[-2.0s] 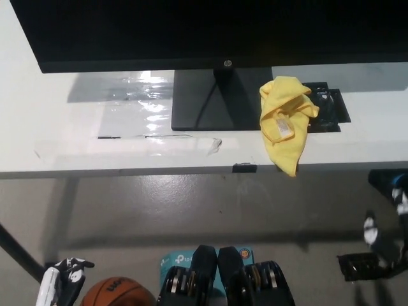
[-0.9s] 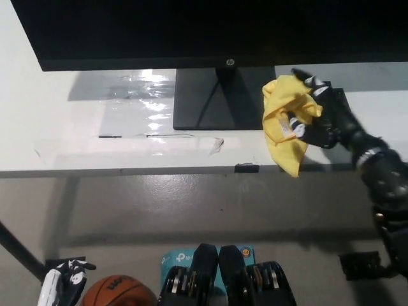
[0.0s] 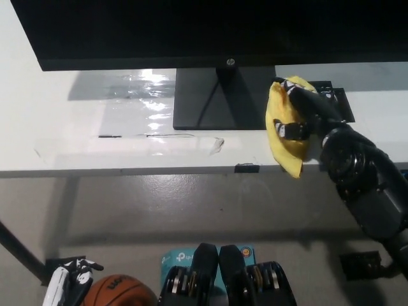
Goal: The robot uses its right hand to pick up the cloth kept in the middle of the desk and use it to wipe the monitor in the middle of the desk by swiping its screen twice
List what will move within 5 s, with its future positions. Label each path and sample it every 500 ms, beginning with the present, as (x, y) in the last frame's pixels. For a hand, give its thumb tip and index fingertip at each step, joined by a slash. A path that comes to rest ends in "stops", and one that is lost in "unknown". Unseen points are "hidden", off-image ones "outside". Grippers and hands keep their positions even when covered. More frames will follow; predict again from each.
yellow cloth: (291, 121) (288, 122) (290, 124) (298, 126) (305, 129) (316, 133) (331, 133) (381, 104) hidden hidden (333, 3)
left robot hand: (87, 268)/(103, 268) (87, 260)/(104, 261) (88, 257)/(104, 258) (88, 251)/(105, 251) (89, 251)/(106, 252) (90, 259)/(107, 261) (90, 270)/(106, 271) (90, 282)/(105, 283) stops
right robot hand: (275, 120)/(273, 79) (293, 106)/(282, 78) (283, 136)/(269, 108) (290, 134)/(279, 113) (298, 130)/(289, 114) (311, 133)/(303, 118) (335, 134)/(329, 119) (394, 105)/(400, 85) outside outside outside

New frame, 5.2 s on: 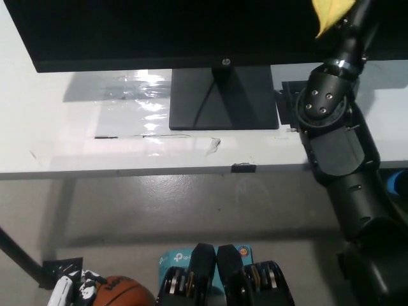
yellow cloth: (333, 3) (262, 2) (211, 4) (242, 7) (318, 21) (357, 24) (296, 10) (224, 1) (211, 2) (276, 49) (320, 97)
left robot hand: (92, 281)/(106, 282) (97, 284)/(113, 284) (100, 286)/(117, 286) (101, 288)/(117, 289) (100, 291)/(116, 292) (100, 292)/(116, 294) (101, 291)/(117, 293) (103, 290)/(120, 292) (106, 289)/(122, 291) (103, 288)/(120, 291) (101, 285)/(118, 288)
right robot hand: outside outside outside outside (330, 11)/(327, 0) (369, 15)/(368, 0) (349, 6)/(347, 0) outside outside (328, 69)/(315, 51) (331, 86)/(320, 68)

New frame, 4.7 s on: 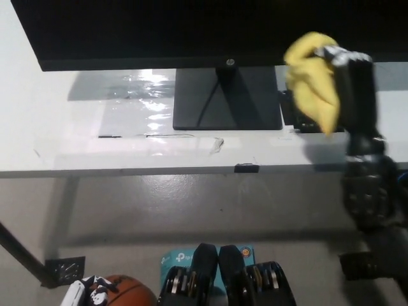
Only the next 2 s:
yellow cloth: (313, 80) (325, 109) (307, 128) (309, 122) (311, 122)
left robot hand: (102, 288)/(119, 290) (100, 283)/(117, 286) (98, 279)/(116, 283) stops
right robot hand: (328, 69)/(315, 51) (334, 98)/(323, 80) (315, 120)/(317, 96) (306, 127)/(306, 95) (372, 100)/(374, 62)

